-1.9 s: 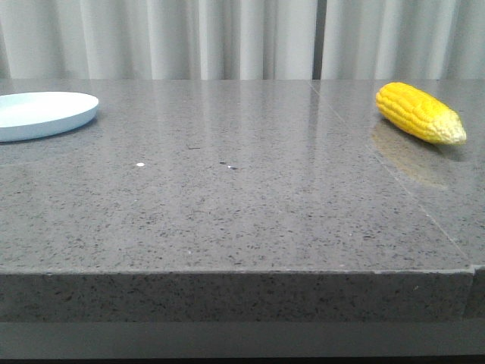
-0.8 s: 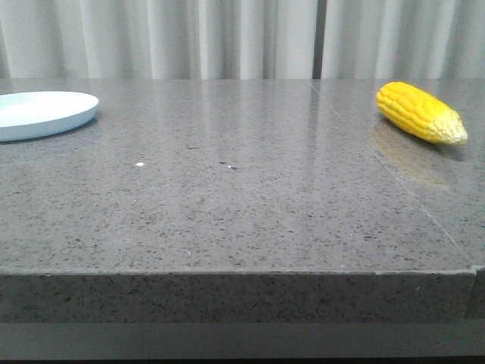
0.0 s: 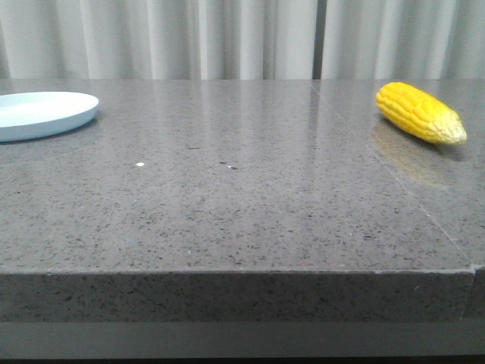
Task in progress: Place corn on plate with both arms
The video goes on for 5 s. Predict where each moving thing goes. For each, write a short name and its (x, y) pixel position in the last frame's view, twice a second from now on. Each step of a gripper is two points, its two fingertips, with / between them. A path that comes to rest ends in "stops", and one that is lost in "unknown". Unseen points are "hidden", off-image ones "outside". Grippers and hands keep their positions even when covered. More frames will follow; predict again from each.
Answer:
light blue plate: (23, 115) (23, 115) (23, 115) (23, 115) (23, 115) (23, 115) (23, 115) (29, 114) (96, 64) (223, 108) (233, 131)
robot's left gripper: outside outside outside outside outside outside outside outside (32, 17)/(33, 17) (166, 60)/(166, 59) (174, 94)/(189, 91)

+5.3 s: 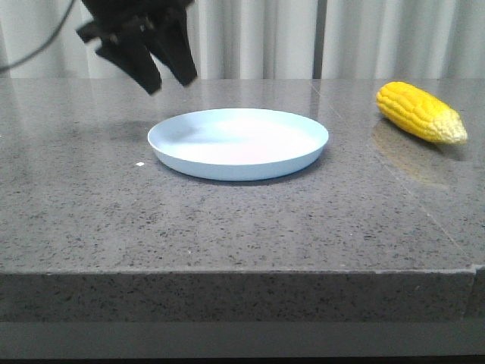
yellow corn cob: (420, 114) (420, 114) (420, 114) (420, 114) (420, 114) (421, 114) (421, 114) (424, 115) (411, 61) (347, 72) (270, 104)
robot's left gripper: (160, 54)/(187, 48) outside outside outside stops
robot's right gripper: outside outside outside outside outside outside (413, 76)/(470, 76) (397, 123)/(437, 123) (391, 83)/(424, 84) (259, 46)/(295, 51) (222, 110)/(257, 116)

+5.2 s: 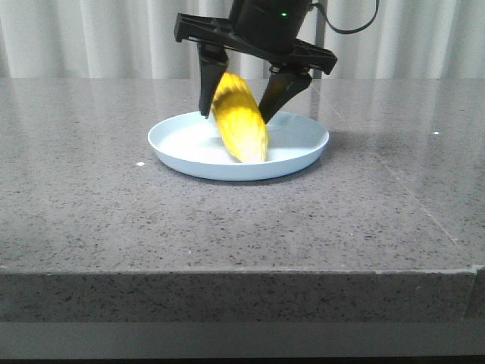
robot's right gripper: (215, 112)/(262, 120) (242, 26)/(298, 33) outside outside outside outside stops

